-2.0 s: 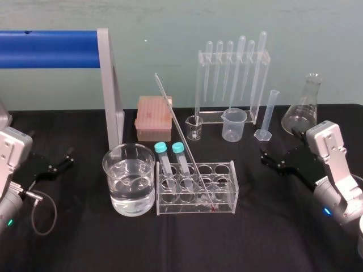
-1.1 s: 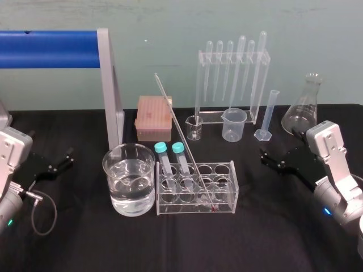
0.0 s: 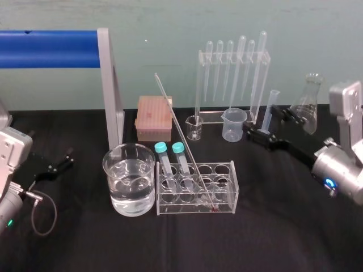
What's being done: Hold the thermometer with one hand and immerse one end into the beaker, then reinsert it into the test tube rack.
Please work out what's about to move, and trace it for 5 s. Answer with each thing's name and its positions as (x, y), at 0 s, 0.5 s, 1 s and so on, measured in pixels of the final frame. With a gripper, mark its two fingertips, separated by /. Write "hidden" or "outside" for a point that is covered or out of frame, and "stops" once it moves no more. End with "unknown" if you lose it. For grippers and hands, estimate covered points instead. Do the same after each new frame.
glass thermometer: (185, 142) (185, 142) (185, 142) (185, 142) (185, 142) (185, 142) (185, 142) (185, 140) (185, 125) (183, 69) (178, 30)
robot's right gripper: (245, 123)/(272, 109) (190, 101)/(211, 84) (154, 116)/(174, 99) (150, 119)/(169, 101) (153, 122)/(172, 102) (153, 120)/(170, 103) (158, 115)/(166, 107) (163, 112)/(165, 110) (164, 102)/(166, 100) (183, 33)/(184, 31) outside

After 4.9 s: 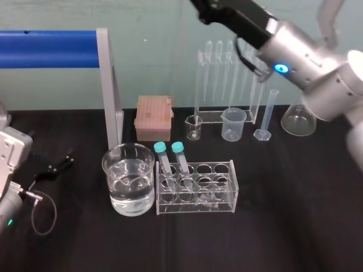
glass thermometer: (182, 24) (161, 57) (139, 89) (122, 118) (123, 127) (124, 130) (124, 132) (124, 134) stops
robot's right gripper: outside (110, 21)/(111, 19) (107, 69)/(108, 67) (107, 87)/(108, 85) (107, 96)/(108, 94) (108, 99)/(109, 97) (108, 101)/(109, 99) (108, 103)/(109, 101) (108, 103)/(109, 102) stops

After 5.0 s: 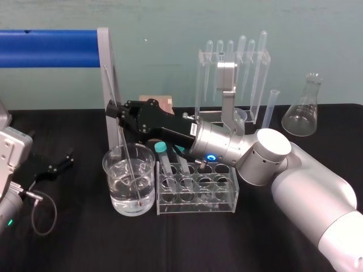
glass thermometer: (123, 136) (122, 137) (122, 136) (122, 136) (123, 136) (122, 137) (122, 127) (143, 63) (201, 60) (209, 90) (205, 109)
robot's right gripper: (107, 106)/(108, 104) (106, 106)/(107, 104) (106, 106)/(107, 104) (106, 107)/(107, 105) (106, 106)/(107, 104) (106, 108)/(107, 106) (106, 107)/(107, 105) (117, 28)/(118, 26) (202, 10)/(204, 8) (202, 59)/(203, 57) (190, 83)/(192, 81)

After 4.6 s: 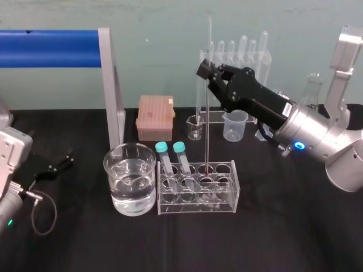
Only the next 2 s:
glass thermometer: (208, 97) (204, 112) (199, 127) (195, 142) (183, 144)
robot's right gripper: (200, 64)/(201, 63) (187, 89)/(189, 87) (181, 111)/(182, 109) (178, 114)/(179, 112) (174, 118)/(180, 108)

